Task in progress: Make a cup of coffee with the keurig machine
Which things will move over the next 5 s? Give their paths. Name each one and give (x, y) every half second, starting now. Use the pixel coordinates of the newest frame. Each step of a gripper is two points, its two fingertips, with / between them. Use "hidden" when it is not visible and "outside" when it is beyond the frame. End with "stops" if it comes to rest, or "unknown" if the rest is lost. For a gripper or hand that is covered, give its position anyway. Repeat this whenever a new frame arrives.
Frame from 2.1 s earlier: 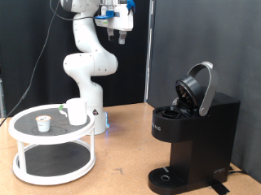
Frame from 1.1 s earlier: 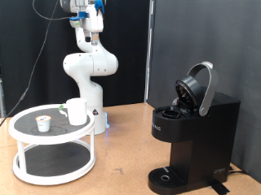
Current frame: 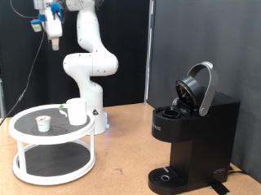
white coffee pod with orange rim: (43, 123) (43, 123) (43, 123) (43, 123) (43, 123) (43, 123) (43, 123) (43, 123) (43, 119) (43, 112) (54, 106)
gripper: (52, 45)/(55, 49) (47, 47)/(50, 50) (43, 63)/(45, 67) (39, 83)/(39, 88) (40, 98)/(40, 104) (41, 109)/(42, 115) (42, 116)/(42, 123) (44, 119)/(45, 125) (45, 119)/(45, 123) (43, 106)/(43, 110) (54, 102)/(54, 105)

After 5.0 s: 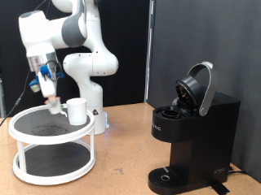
white coffee pod with orange rim: (54, 106) (77, 93) (95, 88) (115, 82) (135, 77) (154, 74) (159, 78) (163, 87) (167, 98) (168, 104) (169, 109)
gripper: (54, 102)/(54, 105) (77, 90)/(77, 92) (94, 86)/(94, 88) (122, 76)/(122, 77) (134, 73)/(134, 75) (153, 72)/(156, 74) (156, 73)/(160, 75) (160, 83)/(164, 86) (164, 94)/(169, 98) (165, 102)/(170, 106) (165, 105)/(170, 108)

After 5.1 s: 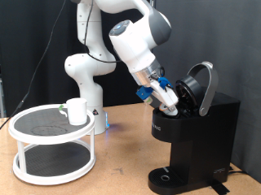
gripper: (166, 105)/(171, 109) (170, 106)/(176, 110) (172, 103)/(182, 109) (172, 99)/(182, 106) (167, 88)/(177, 93) (168, 69)/(178, 72) (169, 63)/(179, 65) (187, 51)/(200, 51) (206, 47)/(221, 47) (219, 48)/(235, 49) (217, 53)/(230, 53)

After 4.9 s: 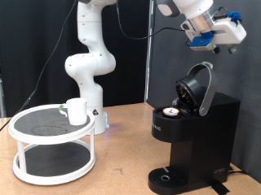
black Keurig lid with silver handle: (196, 89) (196, 89) (194, 89) (191, 90) (188, 91) (185, 95) (181, 98) (180, 101) (179, 104) stops
gripper: (218, 52)/(231, 53) (214, 62)/(216, 62) (212, 68)/(212, 68) (208, 67)/(208, 67) (195, 71)/(195, 71) (182, 79)/(182, 79) (176, 82)/(176, 82) (167, 93)/(167, 93) (163, 101)/(163, 101) stops

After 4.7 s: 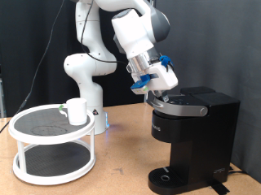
gripper: (164, 101)/(164, 101) (165, 100)/(165, 100) (167, 98)/(167, 98) (167, 97)/(167, 97) (165, 98)/(165, 98) (164, 98)/(164, 98) (163, 97)/(163, 97) (161, 96)/(161, 96) (161, 96)/(161, 96) (167, 79)/(167, 79) (164, 81)/(164, 81)

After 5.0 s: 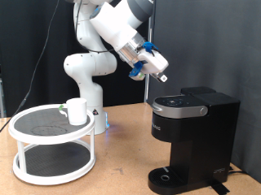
gripper: (164, 81)/(164, 81) (154, 79)/(154, 79) (152, 82)/(152, 82) (151, 83)/(151, 83) (151, 80)/(151, 80) (149, 83)/(149, 83) (134, 81)/(134, 81) (127, 76)/(127, 76) (120, 75)/(120, 75) (106, 69)/(106, 69) (97, 70)/(97, 70)

